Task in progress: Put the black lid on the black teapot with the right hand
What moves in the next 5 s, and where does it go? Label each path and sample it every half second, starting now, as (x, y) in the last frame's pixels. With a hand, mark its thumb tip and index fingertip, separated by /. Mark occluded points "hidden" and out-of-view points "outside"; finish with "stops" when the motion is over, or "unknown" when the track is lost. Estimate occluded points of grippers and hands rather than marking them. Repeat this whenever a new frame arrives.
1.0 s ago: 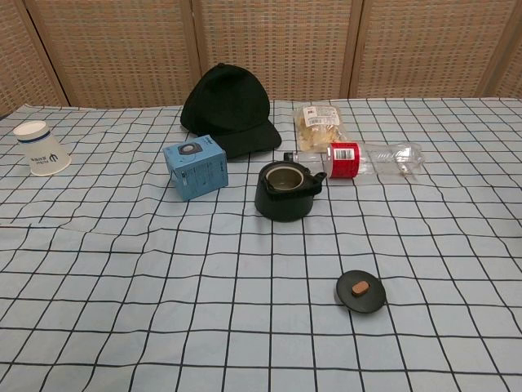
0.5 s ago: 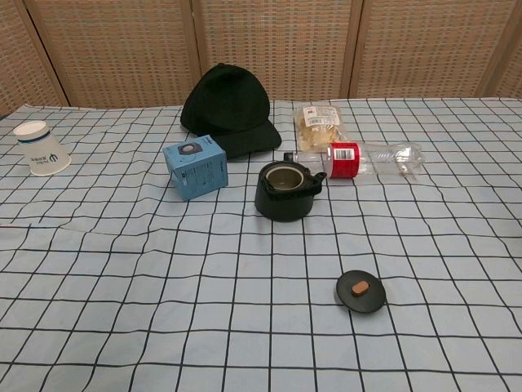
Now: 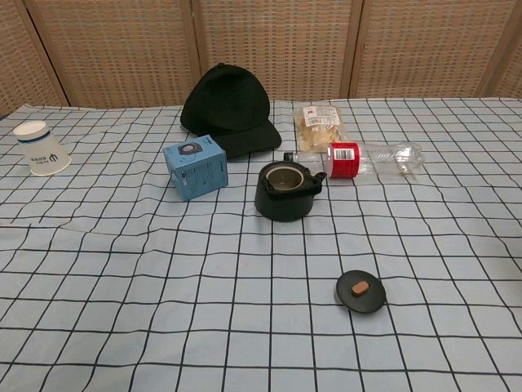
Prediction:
black teapot lid: (360, 292) (360, 292) (360, 292) (360, 292) (360, 292) (359, 293) (357, 246) (335, 181) (301, 157) (281, 151) (280, 163)
right robot hand: outside (487, 285)/(436, 208) (417, 296)/(379, 237) (385, 311)/(348, 257) (382, 320)/(346, 266) (377, 319)/(346, 270) (372, 270)/(345, 223) (348, 205)/(324, 160) (315, 177)/(292, 138) (294, 169)/(275, 134) (290, 180)/(274, 146)

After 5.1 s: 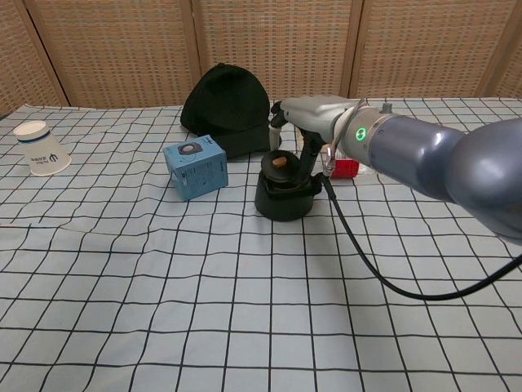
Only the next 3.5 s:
black teapot lid: (281, 166) (279, 171) (283, 175) stops
right robot hand: (290, 183)/(274, 149) (286, 185)/(262, 138) (290, 180)/(262, 127) (296, 166)/(273, 139) (300, 161)/(280, 165) (305, 189)/(278, 174) (307, 167)/(284, 158) (418, 182)/(379, 116)

